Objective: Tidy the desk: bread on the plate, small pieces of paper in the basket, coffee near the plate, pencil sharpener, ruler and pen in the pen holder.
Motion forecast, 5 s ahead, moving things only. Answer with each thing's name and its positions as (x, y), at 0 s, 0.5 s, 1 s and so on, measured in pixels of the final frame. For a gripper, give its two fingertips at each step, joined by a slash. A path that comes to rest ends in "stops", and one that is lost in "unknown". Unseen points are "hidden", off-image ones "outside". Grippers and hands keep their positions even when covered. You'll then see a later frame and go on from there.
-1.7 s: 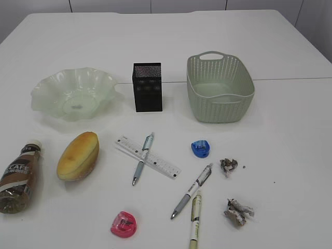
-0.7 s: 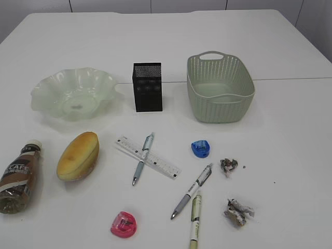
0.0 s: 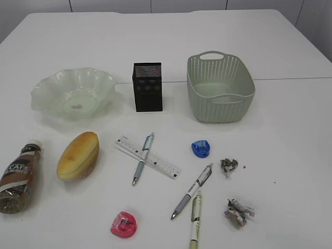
golden bread roll: (78, 156) (78, 156) (78, 156) (78, 156) (78, 156) (78, 155) (78, 147) (75, 112) (63, 68) (68, 83) (67, 93)
robot's left gripper: outside outside (20, 111)/(51, 115) (53, 135)/(82, 139) (61, 150)/(89, 154) (76, 165)/(102, 170) (79, 155)/(92, 158) (81, 116)/(94, 118) (62, 65)/(74, 64) (65, 80)/(78, 79) (61, 92)/(85, 91)
robot's right gripper: outside (301, 153)/outside (266, 107)/(299, 109) (264, 108)/(297, 111) (264, 108)/(297, 111) (261, 83)/(294, 86) (261, 78)/(294, 82) stops

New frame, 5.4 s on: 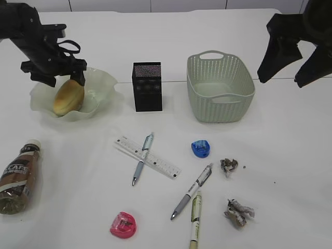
small crumpled paper: (229, 167) (229, 167) (229, 167) (229, 167) (229, 167) (229, 167) (229, 167) (229, 167) (229, 167) (232, 166) (235, 158)
robot's left gripper: (60, 83)/(85, 82) (49, 68)/(74, 67) (41, 52)/(66, 50) outside/(14, 47) outside outside outside outside outside stops
robot's right gripper: (261, 78)/(294, 82) (261, 78)/(294, 82) (261, 78)/(294, 82) (252, 103)/(286, 104) (231, 145)/(261, 144) (218, 157)/(245, 156) (218, 166)/(244, 162) (218, 170)/(244, 166) (219, 174)/(244, 170) (228, 169)/(232, 168) (235, 168)/(235, 168)

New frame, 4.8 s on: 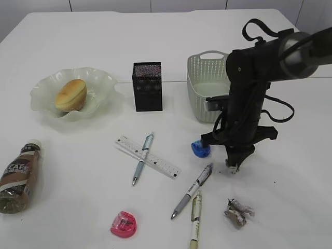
small crumpled paper: (233, 165) (237, 144) (217, 79) (221, 66) (215, 72) (211, 64) (211, 60) hidden hidden hidden hidden
robot's right gripper: (232, 169)/(232, 169) (235, 145)/(235, 145) (213, 78)/(213, 78) (218, 63)/(218, 63) (208, 76)/(233, 76) (215, 72)/(237, 73) (207, 61)/(227, 65) (209, 61)/(231, 66) (206, 48)/(229, 52) (213, 40)/(237, 42) (247, 88)/(278, 83)

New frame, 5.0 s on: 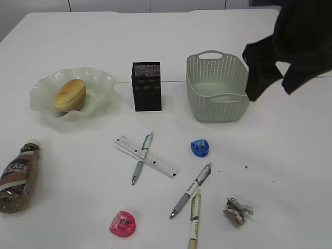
larger crumpled paper: (239, 212) (239, 212) (239, 212) (239, 212) (239, 212) (239, 212) (239, 212) (240, 211) (239, 195) (220, 125) (221, 63)
robot's right gripper: (248, 95)/(280, 88) (246, 166)/(275, 152) (228, 190)/(253, 175) (221, 209)/(246, 192) (224, 225)/(247, 208) (225, 229)/(248, 211) (227, 227)/(245, 213) (238, 225)/(239, 224) (241, 208)/(242, 208) (205, 117)/(206, 117) (218, 66)/(218, 66)

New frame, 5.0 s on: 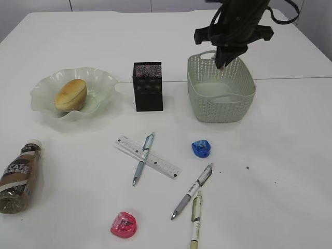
larger crumpled paper: (220, 61) (222, 80) (227, 100) stops
robot's left gripper: outside outside outside outside outside outside outside/(22, 118) (3, 145)/(36, 144) (7, 159)/(40, 158) (13, 170)/(44, 168) (16, 171)/(46, 170)
robot's right gripper: (217, 65)/(217, 65) (218, 82)/(221, 81) (205, 79)/(229, 76) (209, 78)/(234, 75) (210, 60)/(236, 58) (219, 37)/(250, 39) (241, 47)/(276, 49) (249, 60)/(284, 61) stops

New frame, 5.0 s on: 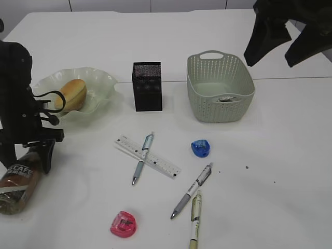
brown coffee bottle: (21, 179) (21, 181) (24, 185) (5, 155) (2, 128) (14, 102) (29, 110) (43, 119) (48, 123) (50, 124) (51, 125)
robot's left gripper: (17, 172)/(46, 171) (25, 173)/(39, 172) (29, 175)/(43, 175) outside/(12, 145) outside (10, 79)/(23, 80) (35, 106)/(47, 106) (44, 108)/(55, 108) (47, 113)/(58, 113) (49, 113)/(62, 114) (43, 111)/(68, 113)

